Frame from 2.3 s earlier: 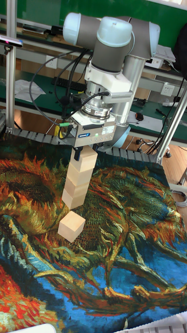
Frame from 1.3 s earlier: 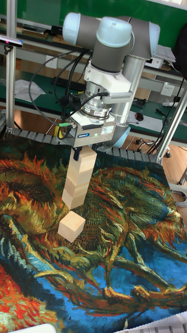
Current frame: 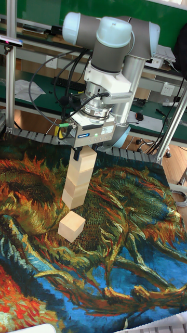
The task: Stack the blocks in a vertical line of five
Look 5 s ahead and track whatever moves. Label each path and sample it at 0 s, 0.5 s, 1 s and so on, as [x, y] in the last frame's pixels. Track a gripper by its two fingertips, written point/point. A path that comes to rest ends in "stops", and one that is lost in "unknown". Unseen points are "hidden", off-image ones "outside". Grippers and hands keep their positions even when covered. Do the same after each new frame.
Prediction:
two-finger robot gripper: [76, 160]/[93, 154] [76, 160]/[93, 154] [76, 161]/[93, 155] [76, 161]/[94, 155] [77, 161]/[94, 155] [76, 160]/[95, 153] [76, 158]/[96, 151] [75, 156]/[98, 149] [80, 157]/[104, 151] [87, 159]/[111, 154] [87, 161]/[111, 155]

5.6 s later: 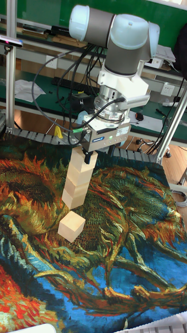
two-finger robot gripper: [87, 163]/[110, 156] [86, 163]/[109, 155] [86, 163]/[109, 155] [85, 163]/[108, 155] [84, 162]/[107, 155] [84, 162]/[107, 154] [85, 162]/[107, 154] [78, 158]/[100, 152] [65, 151]/[88, 148] [53, 144]/[75, 144] [50, 143]/[73, 144]

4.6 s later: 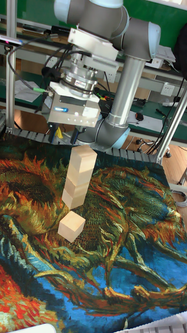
two-finger robot gripper: [50, 142]/[72, 144] [50, 143]/[74, 144] [49, 143]/[75, 144] [49, 144]/[76, 145] [43, 153]/[68, 153] [39, 158]/[63, 158] [35, 155]/[63, 157] [30, 158]/[61, 160] [26, 169]/[58, 167] [32, 171]/[63, 165] [38, 173]/[67, 164]

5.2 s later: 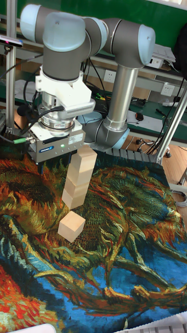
two-finger robot gripper: [40, 174]/[69, 164] [44, 175]/[72, 164] [48, 176]/[74, 165] [51, 177]/[76, 165] [50, 176]/[76, 164] [51, 176]/[77, 164] [52, 177]/[78, 164] [53, 177]/[78, 164] [52, 178]/[77, 165] [51, 178]/[76, 165] [48, 176]/[73, 164]

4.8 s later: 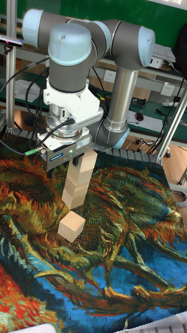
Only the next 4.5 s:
two-finger robot gripper: [51, 178]/[75, 166] [43, 171]/[71, 163] [39, 168]/[68, 164] [39, 167]/[67, 166] [41, 168]/[67, 169] [45, 178]/[71, 179] [50, 194]/[77, 195] [53, 201]/[80, 203] [57, 209]/[83, 211] [61, 216]/[86, 219]

